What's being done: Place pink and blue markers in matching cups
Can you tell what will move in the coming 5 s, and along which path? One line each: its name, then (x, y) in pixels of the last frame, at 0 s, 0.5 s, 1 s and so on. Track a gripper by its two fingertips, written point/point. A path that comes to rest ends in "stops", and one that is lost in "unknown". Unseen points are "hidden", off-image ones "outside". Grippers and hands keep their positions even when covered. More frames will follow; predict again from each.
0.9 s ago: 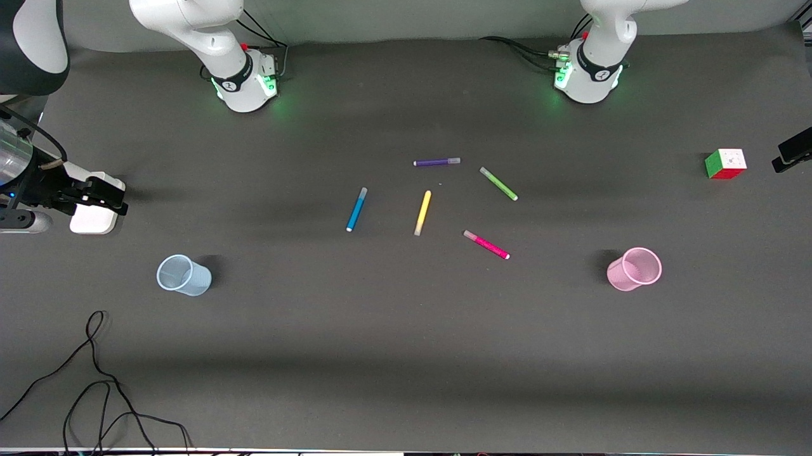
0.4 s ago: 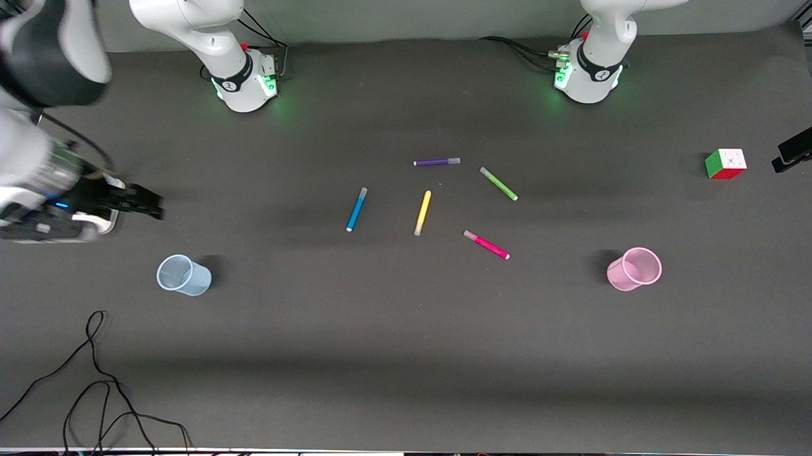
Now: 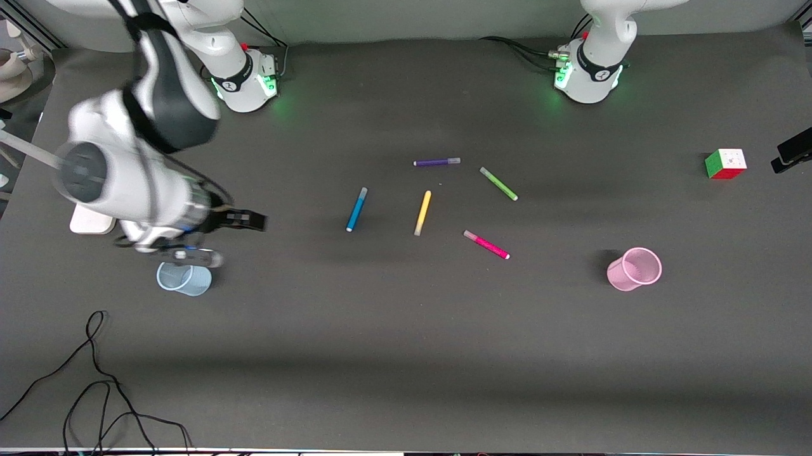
blue marker: (357, 209) (357, 209) (357, 209) (357, 209) (354, 211) (305, 219) (203, 230) (162, 257) (143, 289) (163, 291) (171, 283)
pink marker: (486, 244) (486, 244) (486, 244) (486, 244) (486, 244) (486, 244) (486, 245) (484, 246) hidden (595, 247) (663, 253)
robot's left gripper: (776, 168)/outside (736, 193)/(789, 189) (628, 218)/(675, 216) (528, 254)/(565, 237) (476, 266)/(501, 242) (472, 260)/(488, 238) (474, 252)/(484, 236) (467, 244)/(472, 236) (473, 242)/(477, 237) (582, 240)/(586, 234) (652, 244)/(654, 238)
robot's right gripper: (221, 223)/(260, 227) (309, 220)/(343, 229) (333, 223)/(362, 233) (339, 222)/(358, 229) (346, 226)/(352, 228) (290, 237)/(296, 239) (188, 246)/(196, 247) (147, 273)/(155, 274) (129, 306)/(138, 306) (153, 310)/(161, 310) (153, 301)/(167, 300)

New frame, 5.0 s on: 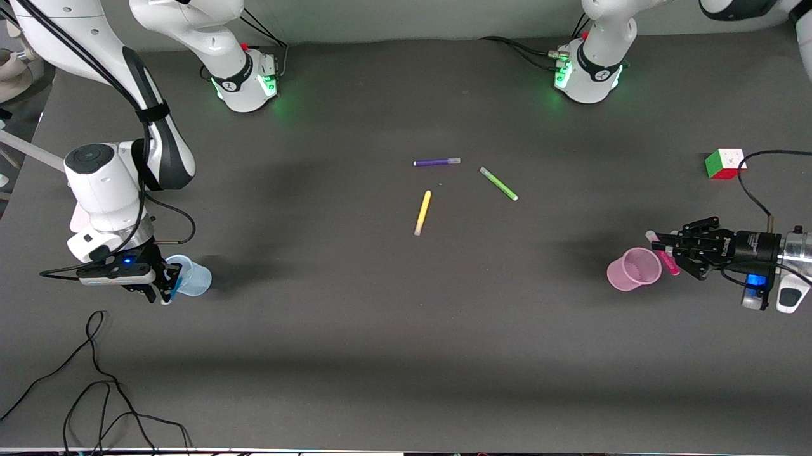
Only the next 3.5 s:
pink marker: (664, 253) (652, 253) (646, 255) (639, 258) (634, 263) stops
robot's left gripper: (652, 244)/(655, 238) (647, 246)/(648, 240) (636, 245)/(637, 240) (643, 250)/(644, 242) (678, 263)/(688, 238) (694, 247)/(730, 228) (672, 210)/(718, 196) (685, 190)/(736, 180)
robot's right gripper: (154, 301)/(166, 300) (137, 290)/(178, 289) (145, 277)/(188, 277) (127, 262)/(172, 264) (111, 248)/(157, 251) (98, 239)/(145, 242) (107, 231)/(151, 234) (104, 231)/(148, 234)

